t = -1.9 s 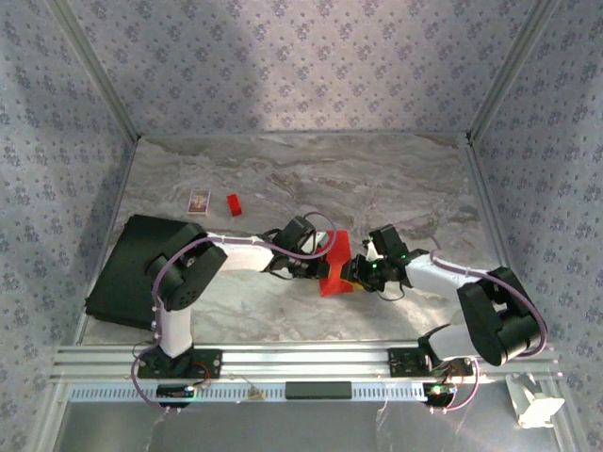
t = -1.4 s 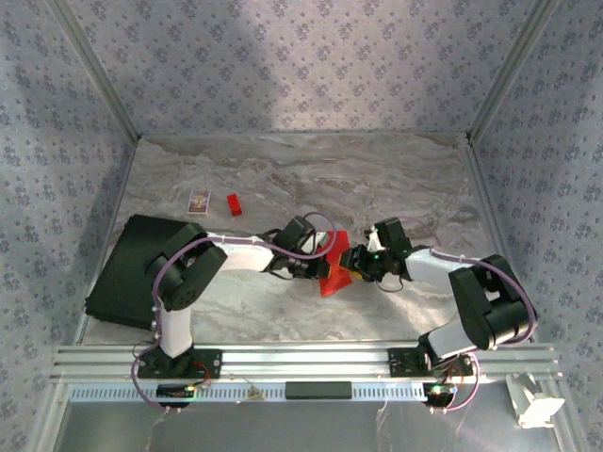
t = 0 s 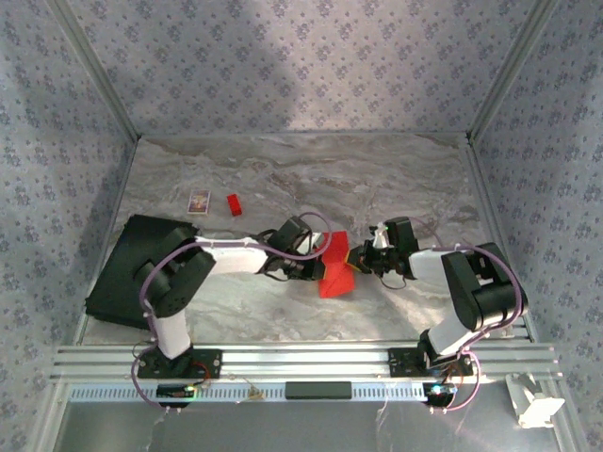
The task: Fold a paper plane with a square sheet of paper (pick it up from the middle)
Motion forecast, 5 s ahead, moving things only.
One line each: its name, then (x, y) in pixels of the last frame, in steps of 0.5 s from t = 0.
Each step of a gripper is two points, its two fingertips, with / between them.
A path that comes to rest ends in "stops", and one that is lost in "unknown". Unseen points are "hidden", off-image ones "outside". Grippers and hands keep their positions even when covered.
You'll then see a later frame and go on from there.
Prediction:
red paper sheet: (335, 264) (343, 262) (351, 260) (358, 259) (365, 257) (376, 250) (381, 251) (351, 265) (348, 265) (345, 265) (341, 265)
robot's left gripper: (323, 276)/(324, 276) (311, 258)/(315, 259) (286, 251)/(295, 251) (275, 252)/(286, 251) (274, 253)/(286, 251) (258, 246)/(278, 243) (235, 250)/(262, 245) (221, 251)/(247, 242) (228, 255)/(251, 248) (265, 255)/(283, 249) (287, 255)/(303, 251)
robot's right gripper: (345, 260)/(346, 260) (349, 258)/(350, 258) (358, 256)/(358, 256) (366, 252)/(366, 252) (371, 252)/(371, 252) (386, 235)/(387, 235) (387, 237)/(388, 237) (342, 254)/(344, 253) (325, 255)/(334, 255) (347, 269)/(349, 269) (353, 272)/(353, 273)

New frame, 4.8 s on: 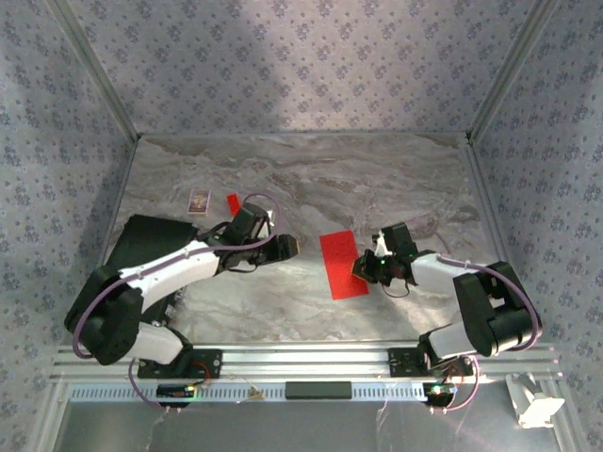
red paper sheet: (344, 265) (337, 265) (337, 266) (337, 266) (337, 266) (337, 266) (338, 264) (336, 265) (335, 263) (324, 259) (323, 260)
robot's left gripper: (278, 254)/(295, 250) (301, 256)/(314, 252) (306, 261)/(318, 256) (310, 263)/(322, 259) (315, 266)/(325, 262) (319, 265)/(327, 262) (325, 264)/(333, 261) (325, 265)/(333, 260) (326, 261)/(326, 261) (316, 257)/(316, 257) (314, 260)/(314, 260)
robot's right gripper: (352, 271)/(353, 272) (347, 272)/(347, 273) (348, 266)/(349, 267) (349, 271)/(349, 271) (349, 271)/(349, 271) (349, 271)/(349, 271) (349, 271)/(349, 271) (349, 271)/(349, 271) (345, 269)/(349, 272) (329, 268)/(342, 267) (309, 290)/(324, 271)

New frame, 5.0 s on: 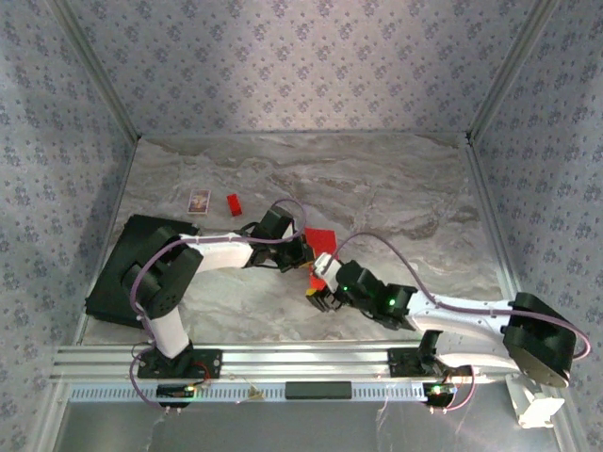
red paper sheet: (323, 260) (323, 260) (322, 261) (322, 260) (322, 260) (322, 259) (320, 259) (314, 261) (311, 266) (309, 270) (310, 272)
robot's left gripper: (314, 260)/(314, 260) (314, 260)/(314, 260) (313, 261)/(313, 261) (313, 261)/(313, 261) (313, 261)/(313, 261) (313, 260)/(314, 260) (310, 262)/(314, 259) (285, 251)/(300, 242) (293, 244)/(300, 240) (308, 244)/(310, 243) (307, 252)/(309, 251)
robot's right gripper: (310, 289)/(325, 271) (308, 299)/(320, 277) (311, 292)/(320, 278) (313, 289)/(319, 280) (314, 286)/(318, 280) (315, 285)/(318, 280) (317, 282)/(317, 282) (309, 286)/(310, 286) (305, 286)/(305, 286) (302, 289)/(302, 289) (309, 283)/(309, 283)

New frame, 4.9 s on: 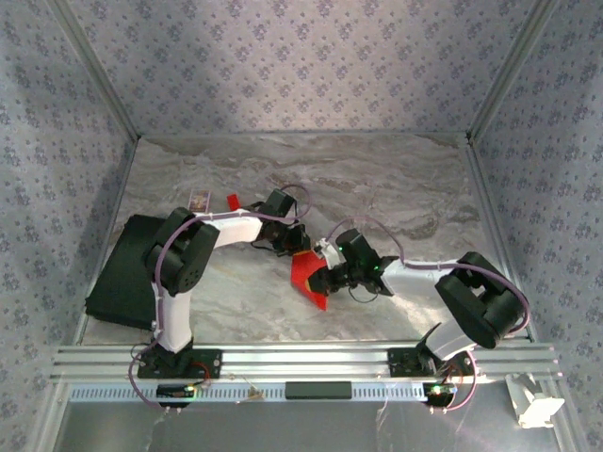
robot's left gripper: (307, 252)/(309, 251) (307, 252)/(309, 251) (307, 252)/(309, 251) (307, 252)/(309, 251) (307, 252)/(309, 251) (307, 251)/(309, 251) (303, 242)/(311, 239) (300, 251)/(305, 249) (314, 267)/(314, 267) (312, 271)/(312, 271) (311, 271)/(311, 271)
robot's right gripper: (307, 284)/(307, 284) (315, 279)/(315, 279) (319, 279)/(319, 279) (320, 279)/(320, 279) (320, 280)/(320, 280) (319, 279)/(319, 279) (318, 278)/(319, 278) stops

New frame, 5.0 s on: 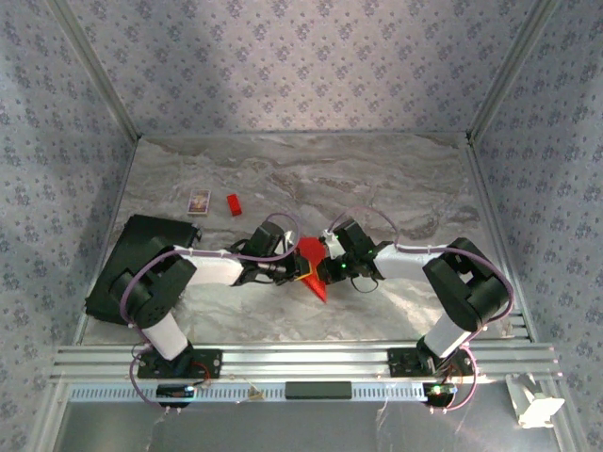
robot's right gripper: (319, 274)/(319, 274) (319, 274)/(319, 274) (320, 266)/(329, 265) (309, 281)/(310, 281) (309, 287)/(310, 287) (311, 289)/(312, 289) (310, 292)/(311, 292) (330, 303)/(331, 303) (314, 284)/(315, 284) (318, 293)/(319, 293) (321, 292)/(321, 292)

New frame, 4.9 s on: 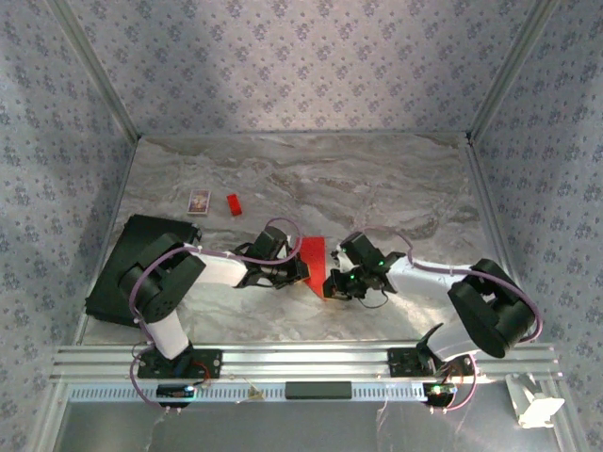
robot's left gripper: (308, 275)/(308, 275) (308, 275)/(308, 275) (306, 271)/(307, 270) (310, 276)/(310, 276) (301, 269)/(301, 269) (294, 264)/(294, 264) (291, 253)/(293, 252) (304, 267)/(304, 267) stops
robot's right gripper: (324, 295)/(324, 295) (311, 283)/(311, 283) (315, 286)/(316, 286) (316, 286)/(317, 287) (316, 285)/(316, 286) (316, 284)/(316, 285) (317, 285)/(317, 285) (318, 285)/(318, 285) (304, 276)/(305, 276) (316, 289)/(316, 289) (333, 302)/(334, 302)

